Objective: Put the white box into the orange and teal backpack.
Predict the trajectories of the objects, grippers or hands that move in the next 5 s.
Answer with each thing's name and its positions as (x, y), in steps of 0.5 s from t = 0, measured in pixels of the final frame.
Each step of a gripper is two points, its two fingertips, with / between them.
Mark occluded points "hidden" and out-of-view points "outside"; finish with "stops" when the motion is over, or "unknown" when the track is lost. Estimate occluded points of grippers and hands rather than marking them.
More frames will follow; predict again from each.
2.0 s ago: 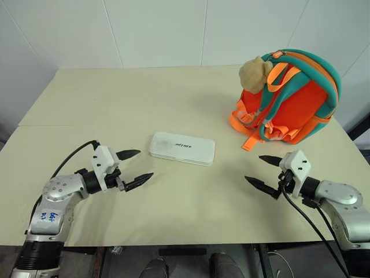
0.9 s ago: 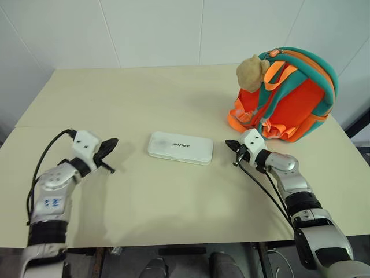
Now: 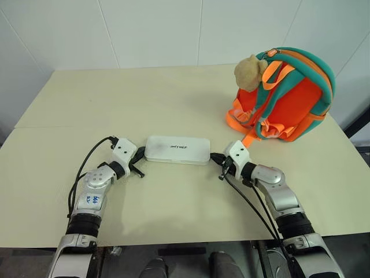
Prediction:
white plastic box: (177, 150) (186, 160) (187, 163) (189, 166) (191, 167) (186, 169) (184, 171) (169, 161) (165, 157) (154, 150) (139, 138)
orange and teal backpack: (286, 97) (286, 97) (286, 97) (286, 97) (286, 97) (286, 97) (286, 97) (286, 97) (282, 95) (266, 102) (247, 115)
tan plush zipper charm: (251, 74) (251, 74) (251, 74) (251, 74) (251, 74) (251, 74) (251, 74) (251, 74) (248, 72) (233, 81) (215, 104)
left gripper: (145, 147)/(146, 149) (151, 164)/(152, 167) (151, 163)/(153, 164) (151, 162)/(153, 161) (154, 162)/(157, 156) (162, 170)/(166, 160) (172, 175)/(175, 169) (160, 166)/(163, 160) (158, 163)/(160, 157) (147, 156)/(149, 151) (132, 147)/(135, 143)
right gripper: (210, 153)/(210, 156) (221, 160)/(220, 163) (224, 161)/(220, 168) (228, 161)/(220, 173) (223, 163)/(213, 178) (219, 163)/(208, 178) (217, 160)/(203, 176) (272, 129)/(253, 140) (259, 101)/(240, 110) (240, 111)/(228, 117) (231, 136)/(223, 141)

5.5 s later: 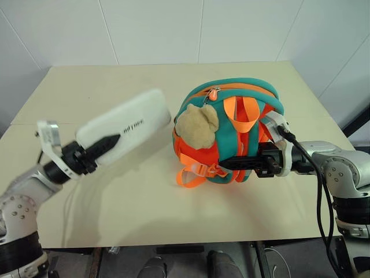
white plastic box: (124, 127) (141, 117) (163, 118) hidden hidden hidden hidden hidden hidden hidden hidden
orange and teal backpack: (228, 129) (228, 130) (228, 131) (227, 131) (223, 133) (223, 133) (222, 133) (218, 132) (214, 134) (224, 132) (225, 132)
tan plush zipper charm: (197, 126) (196, 128) (194, 129) (190, 130) (184, 132) (187, 134) (179, 127) (152, 123) (145, 142) (157, 125) (160, 130)
left gripper: (117, 137)/(120, 135) (133, 123)/(136, 128) (154, 117)/(156, 130) (201, 116)/(199, 131) (186, 108)/(185, 133) (161, 111)/(163, 139) (168, 112)/(171, 135) (151, 114)/(153, 130) (145, 134)/(146, 147) (158, 118)/(161, 130) (160, 122)/(165, 135)
right gripper: (223, 162)/(219, 164) (220, 163)/(216, 165) (216, 164)/(212, 166) (214, 164)/(210, 166) (212, 166)/(208, 168) (211, 165)/(207, 166) (210, 164)/(206, 165) stops

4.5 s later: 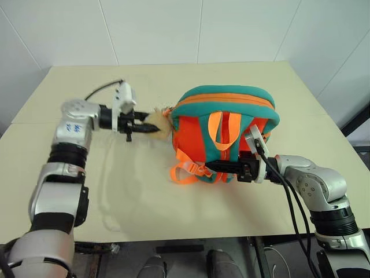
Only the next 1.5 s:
tan plush zipper charm: (157, 125) (160, 130) (163, 135) (163, 139)
left gripper: (158, 118)/(161, 130) (160, 122)/(165, 135) (162, 127)/(169, 140) (160, 127)/(171, 145)

